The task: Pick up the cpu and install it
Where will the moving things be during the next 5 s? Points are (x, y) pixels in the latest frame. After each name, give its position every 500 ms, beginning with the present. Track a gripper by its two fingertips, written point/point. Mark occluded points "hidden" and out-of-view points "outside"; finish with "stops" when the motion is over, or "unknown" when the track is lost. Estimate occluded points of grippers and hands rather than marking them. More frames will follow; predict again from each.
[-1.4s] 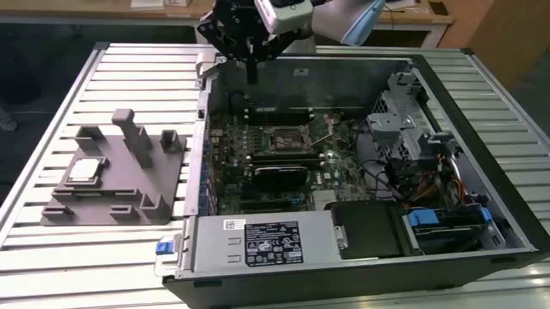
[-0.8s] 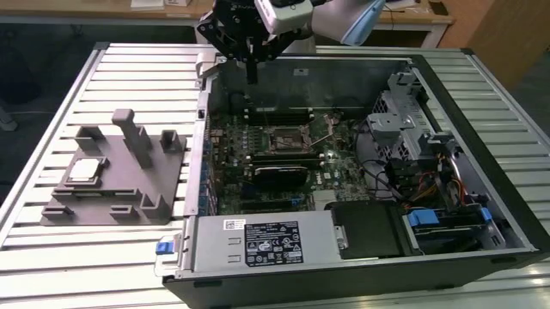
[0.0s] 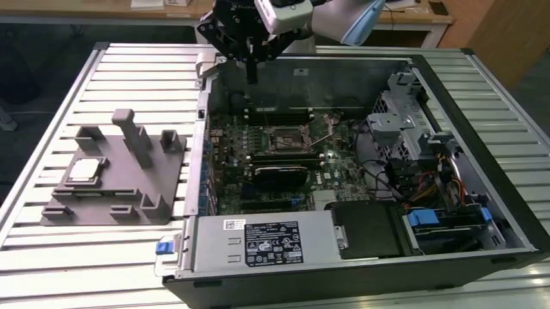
gripper: (254, 89)/(254, 89) (252, 89)/(251, 89) (246, 89)/(246, 89) (240, 89)/(240, 89) (235, 89)/(234, 89) (229, 89)/(229, 89) (224, 89)/(223, 89) (218, 89)/(218, 89) (213, 89)/(212, 89) (207, 89)/(206, 89) (200, 89)/(200, 89)

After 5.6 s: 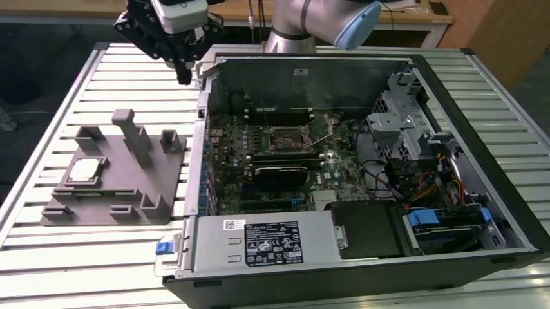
gripper: (191, 89)/(191, 89) (183, 89)/(183, 89) (174, 89)/(174, 89) (165, 90)/(164, 89) (156, 90)/(156, 90) (148, 90)/(148, 90) (143, 90)/(142, 90) (136, 91)/(136, 91) (130, 91)/(129, 91) (123, 91)/(122, 91) (116, 92)/(116, 92)

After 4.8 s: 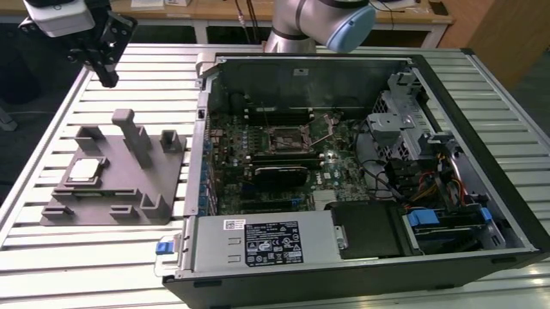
gripper: (119, 91)/(118, 91) (113, 92)/(112, 92) (106, 92)/(106, 92) (100, 94)/(99, 94) (94, 96)/(93, 96) (88, 97)/(88, 97) (83, 99)/(83, 99) (78, 100)/(78, 100) (73, 101)/(72, 101) (67, 103)/(67, 103) (62, 106)/(61, 106)

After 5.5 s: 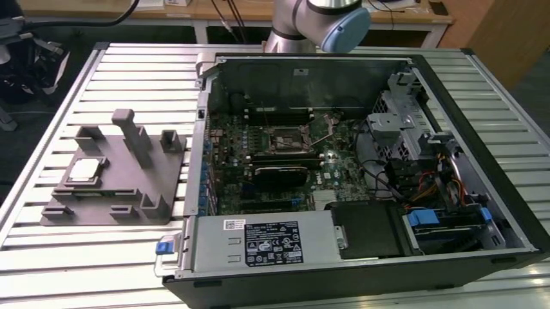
gripper: (61, 110)/(61, 110) (64, 114)/(64, 114) (67, 118)/(67, 118) (70, 122)/(70, 122) (73, 126)/(72, 126) (75, 130)/(75, 130) (78, 133)/(78, 133) (78, 134)/(78, 134) (79, 134)/(78, 134) (79, 136)/(79, 136) (80, 140)/(79, 140)

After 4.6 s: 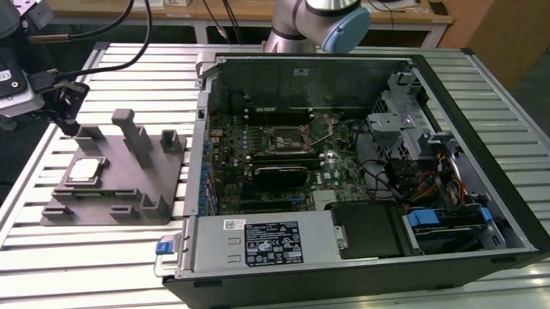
gripper: (79, 136)/(79, 136) (80, 140)/(80, 140) (81, 144)/(81, 144) (83, 147)/(82, 147) (83, 149)/(83, 149) (84, 151)/(84, 151) (84, 152)/(84, 152) (85, 154)/(85, 154) (86, 156)/(86, 156) stops

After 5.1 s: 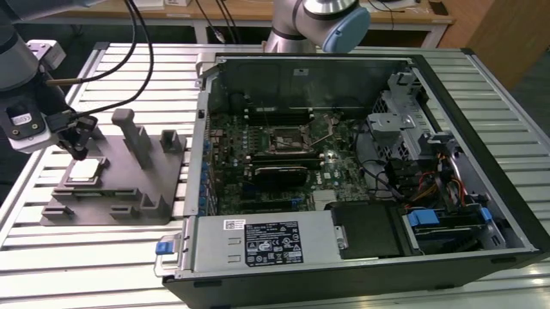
gripper: (87, 160)/(87, 160) (88, 162)/(87, 162) (88, 164)/(87, 164) (87, 166)/(87, 166) (87, 167)/(87, 167) (88, 168)/(87, 168) (88, 169)/(88, 169) (88, 169)/(88, 169) (89, 170)/(88, 170) (93, 170)/(83, 169) (99, 169)/(76, 169)

